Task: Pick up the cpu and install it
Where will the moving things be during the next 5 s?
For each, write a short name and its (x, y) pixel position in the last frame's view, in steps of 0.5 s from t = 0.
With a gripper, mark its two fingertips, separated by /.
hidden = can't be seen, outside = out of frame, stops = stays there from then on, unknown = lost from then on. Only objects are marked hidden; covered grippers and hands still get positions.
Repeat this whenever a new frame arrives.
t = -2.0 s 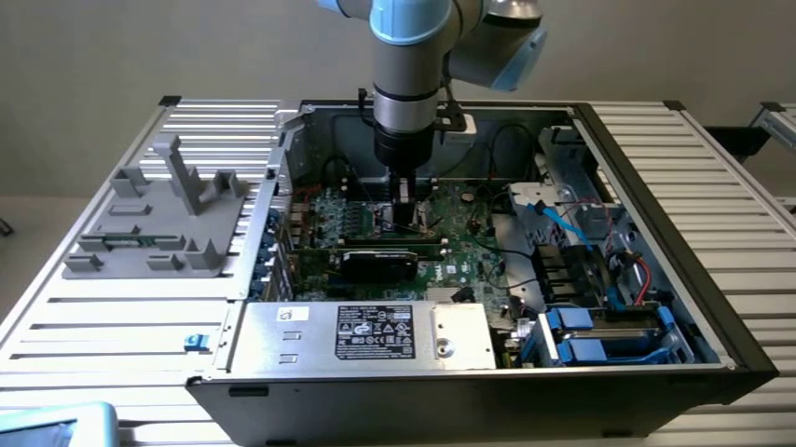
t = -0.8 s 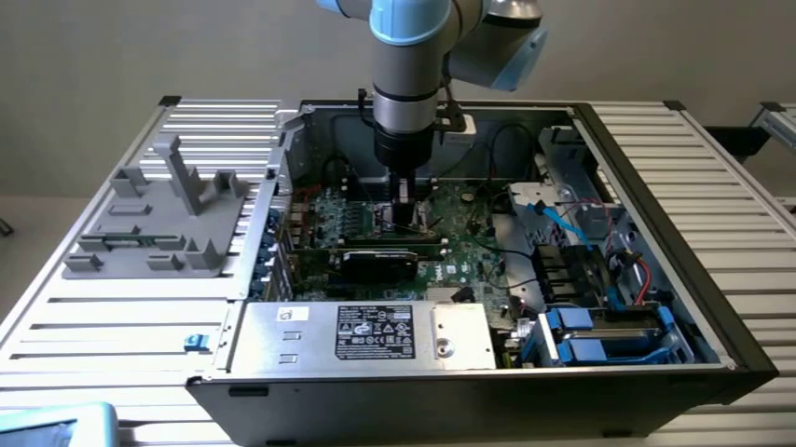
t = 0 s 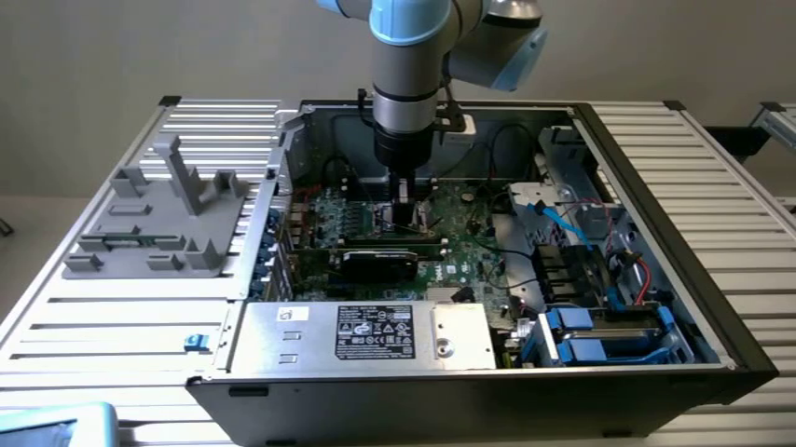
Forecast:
gripper: (399, 229)/(398, 207) (400, 229)/(398, 208) (400, 229)/(398, 208) (400, 229)/(398, 208) (400, 230)/(398, 208) (400, 230)/(398, 208) (400, 230)/(398, 208) (400, 231)/(398, 205) (400, 230)/(399, 204) (401, 223)/(399, 197) (402, 212)/(400, 187)

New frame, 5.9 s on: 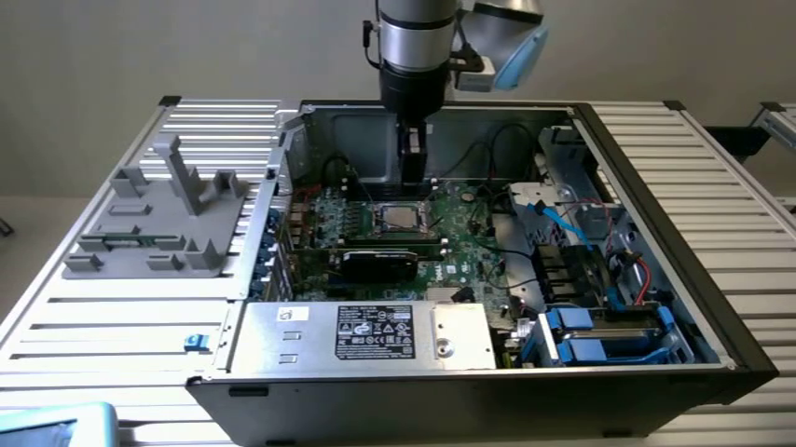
gripper: (408, 195)/(406, 169) (410, 191)/(408, 165) (410, 191)/(408, 165) (410, 191)/(408, 165) (410, 189)/(408, 168) (409, 186)/(408, 173) (413, 180)/(413, 179) (425, 180)/(425, 179) (438, 179)/(438, 179) (450, 179)/(449, 179) (458, 180)/(458, 180)

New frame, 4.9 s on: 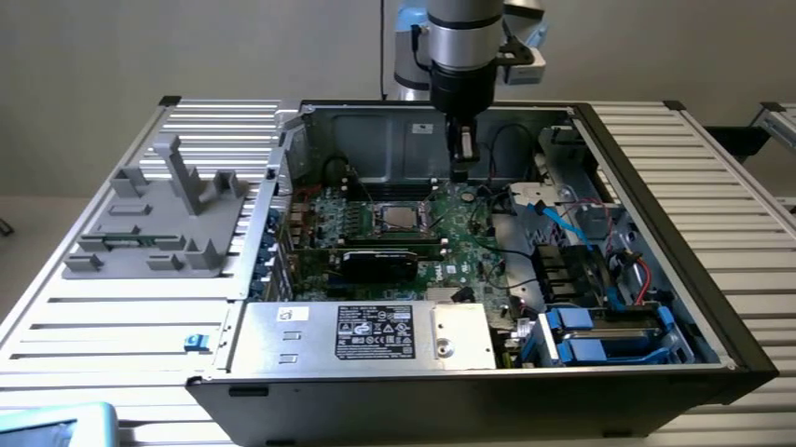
metal CPU socket retention frame: (429, 204) (429, 204) (429, 204) (429, 204) (429, 203) (427, 203) (426, 203) (420, 201) (406, 211) (400, 215) (400, 216)
gripper: (457, 180)/(457, 179) (466, 183)/(466, 182) (472, 187)/(471, 186) (471, 191)/(470, 191) (467, 194)/(467, 193) (459, 194)/(459, 194) (449, 193)/(449, 192) (434, 192)/(434, 191) (418, 191)/(417, 190) (402, 191)/(402, 190) (387, 193)/(387, 193)

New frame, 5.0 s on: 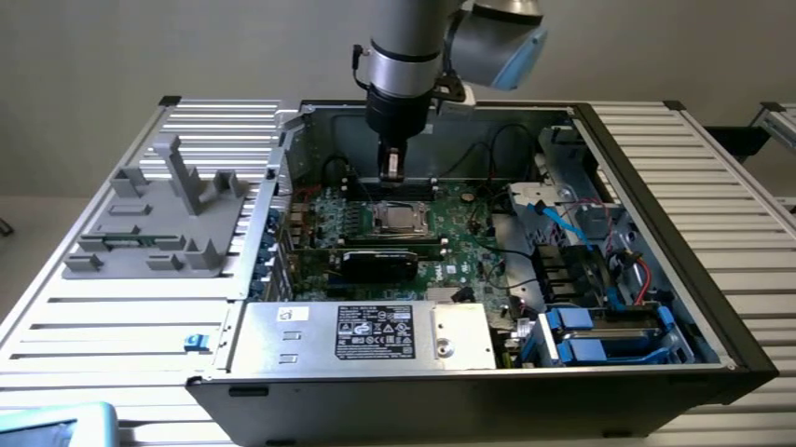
gripper: (387, 193)/(387, 193) (378, 197)/(378, 197) (377, 201)/(377, 200) (378, 204)/(378, 203) (378, 207)/(378, 207) (378, 211)/(378, 210) (377, 215)/(377, 214) (376, 216)/(376, 215) stops

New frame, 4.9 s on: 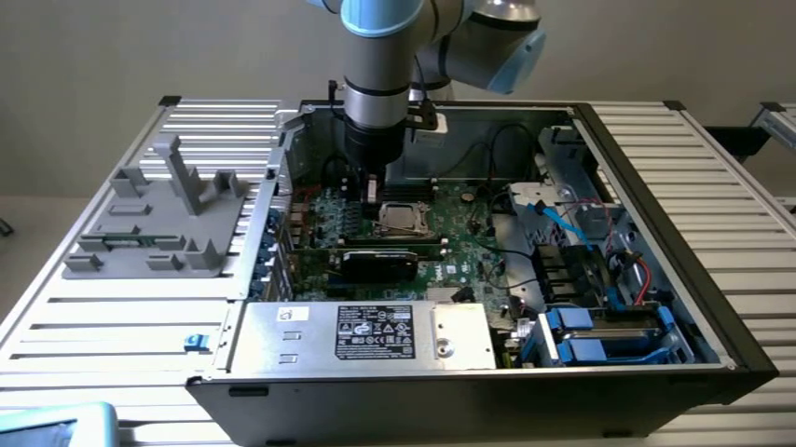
gripper: (370, 216)/(370, 216) (370, 217)/(370, 216) (370, 218)/(370, 217) (370, 218)/(370, 218) (370, 219)/(370, 218) (370, 219)/(370, 218) (367, 218)/(367, 218) (363, 214)/(363, 214) (360, 204)/(360, 204) (357, 193)/(357, 193) (356, 181)/(356, 181)

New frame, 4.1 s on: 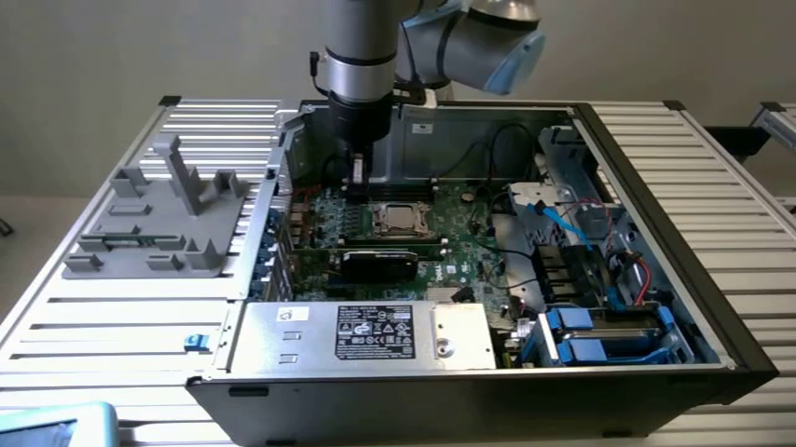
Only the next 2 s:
gripper: (359, 202)/(359, 201) (357, 191)/(357, 190) (355, 179)/(355, 178) (354, 168)/(354, 167) (354, 168)/(354, 167)

